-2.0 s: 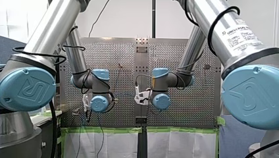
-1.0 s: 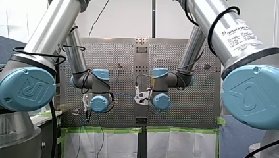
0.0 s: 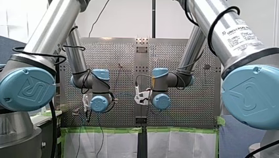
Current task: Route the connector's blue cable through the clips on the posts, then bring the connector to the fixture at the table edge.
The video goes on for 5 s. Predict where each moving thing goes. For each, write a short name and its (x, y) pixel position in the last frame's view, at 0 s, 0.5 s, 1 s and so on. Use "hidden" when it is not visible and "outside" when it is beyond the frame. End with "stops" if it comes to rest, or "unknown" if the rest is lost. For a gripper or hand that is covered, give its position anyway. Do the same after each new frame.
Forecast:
thin blue cable with connector: (99, 117) (99, 117) (99, 117) (99, 117) (99, 117) (99, 117) (98, 117) (97, 116) (97, 114) (98, 112) (103, 109)
robot's left gripper: (110, 96) (110, 96) (110, 96) (110, 96) (110, 96) (110, 96) (110, 96) (108, 94) (107, 88) (107, 89) (108, 84)
robot's right gripper: (150, 93) (150, 93) (150, 93) (150, 93) (150, 93) (149, 94) (150, 101) (150, 101) (150, 101) (147, 89) (151, 71)

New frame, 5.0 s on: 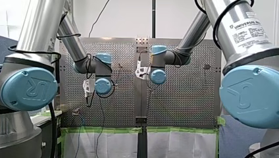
thin blue cable with connector: (103, 109) (104, 105) (106, 102) stops
robot's left gripper: (108, 84) (111, 76) (110, 71) (110, 68) stops
robot's right gripper: (151, 71) (155, 62) (157, 60) (157, 60) (158, 60) (156, 62) (156, 62) (156, 61) (156, 61) (157, 62) (157, 63)

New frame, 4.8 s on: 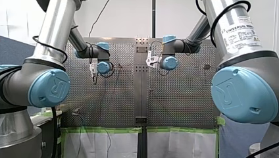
thin blue cable with connector: (105, 101) (106, 101) (109, 101) (112, 102) (114, 102) stops
robot's left gripper: (110, 67) (109, 68) (111, 71) (113, 68) (113, 65) (113, 65) (113, 65) (113, 65) (121, 61) (129, 65) (130, 61)

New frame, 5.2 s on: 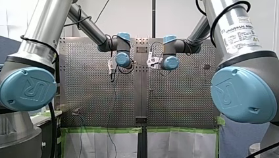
thin blue cable with connector: (114, 102) (114, 102) (114, 102) (114, 102) (114, 102) (114, 102) (113, 103) (111, 103) (109, 104) stops
robot's left gripper: (129, 65) (127, 65) (126, 65) (128, 63) (127, 63) (127, 64) (130, 71) (132, 73) (134, 79) (135, 82) (137, 86)
robot's right gripper: (158, 65) (158, 65) (158, 65) (158, 66) (158, 66) (158, 66) (159, 66) (161, 71) (164, 76) (167, 80) (168, 86)

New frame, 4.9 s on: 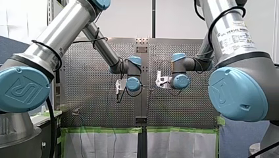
thin blue cable with connector: (108, 105) (109, 106) (109, 106) (110, 106) (111, 106) (113, 105) stops
robot's left gripper: (137, 86) (138, 91) (139, 92) (140, 94) (141, 92) (143, 92) (143, 91) (144, 93) (143, 91) stops
robot's right gripper: (168, 84) (168, 93) (169, 95) (171, 93) (175, 92) (177, 91) (179, 90) stops

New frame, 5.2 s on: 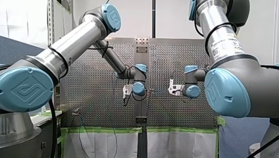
robot's left gripper: (142, 92) (145, 91) (150, 91) (153, 90) (153, 91) (153, 91) (154, 91) (152, 87) (148, 79) (143, 72) (136, 70)

